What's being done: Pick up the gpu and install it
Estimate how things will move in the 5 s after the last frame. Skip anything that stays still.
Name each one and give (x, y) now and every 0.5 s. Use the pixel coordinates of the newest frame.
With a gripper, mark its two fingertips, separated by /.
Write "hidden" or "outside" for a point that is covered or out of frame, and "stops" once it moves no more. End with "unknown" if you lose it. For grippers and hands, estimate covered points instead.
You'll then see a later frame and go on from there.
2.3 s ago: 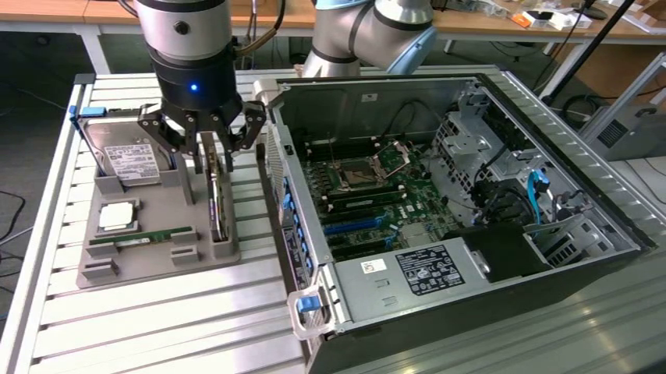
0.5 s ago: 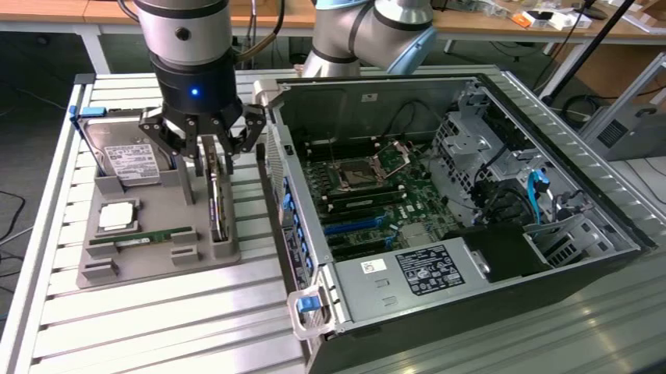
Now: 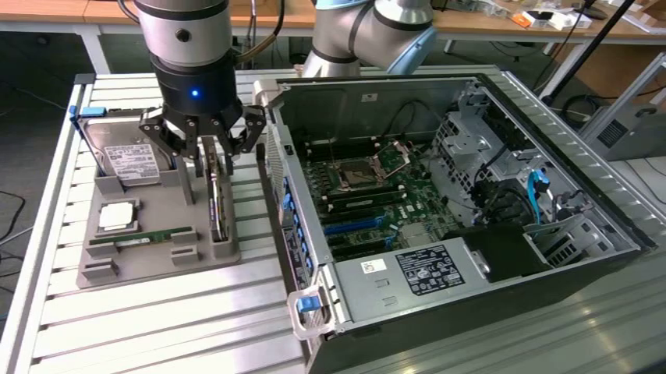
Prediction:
gripper: (229, 167)/(202, 169) (229, 168)/(203, 170) (229, 169)/(203, 171) (229, 172)/(204, 174) (230, 177)/(204, 179) stops

